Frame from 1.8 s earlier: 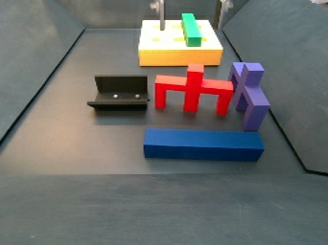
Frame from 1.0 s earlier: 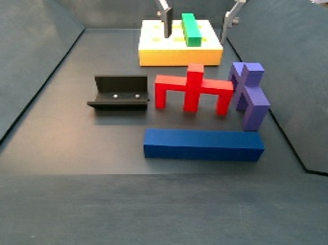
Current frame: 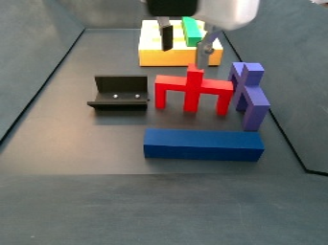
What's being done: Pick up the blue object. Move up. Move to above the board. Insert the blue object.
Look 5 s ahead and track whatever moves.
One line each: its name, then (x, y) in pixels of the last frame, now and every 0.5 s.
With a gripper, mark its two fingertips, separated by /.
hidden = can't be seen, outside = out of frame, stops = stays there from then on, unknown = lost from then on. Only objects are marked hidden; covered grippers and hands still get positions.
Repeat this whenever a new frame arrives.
gripper: (167, 49)/(197, 66) (166, 55)/(185, 76) (173, 69)/(187, 98) (188, 93)/(196, 128) (193, 115)/(199, 151) (200, 129)/(205, 166) (202, 129)/(206, 165) (206, 131)/(210, 167) (206, 129)/(210, 165) (206, 128)/(210, 163) (207, 136)/(209, 152)

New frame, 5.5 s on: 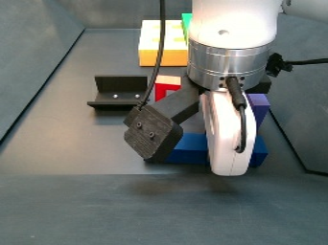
long blue block: (205, 149) (204, 147) (203, 135) (219, 83) (228, 4) hidden hidden hidden hidden hidden hidden
gripper: (208, 139)/(210, 155) (208, 137)/(210, 153) (207, 127)/(209, 143) (222, 75)/(227, 91) outside outside outside outside outside outside outside

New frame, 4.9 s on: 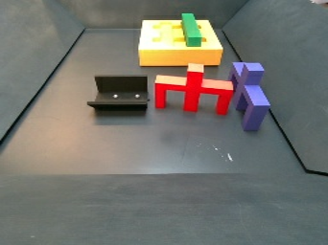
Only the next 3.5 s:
long blue block: hidden hidden (169, 3) (167, 13) (164, 25) (165, 28) stops
gripper: outside outside outside (160, 8)/(172, 9) (157, 20)/(168, 21) (157, 23)/(169, 22) (158, 24)/(170, 23) (160, 24)/(171, 24)

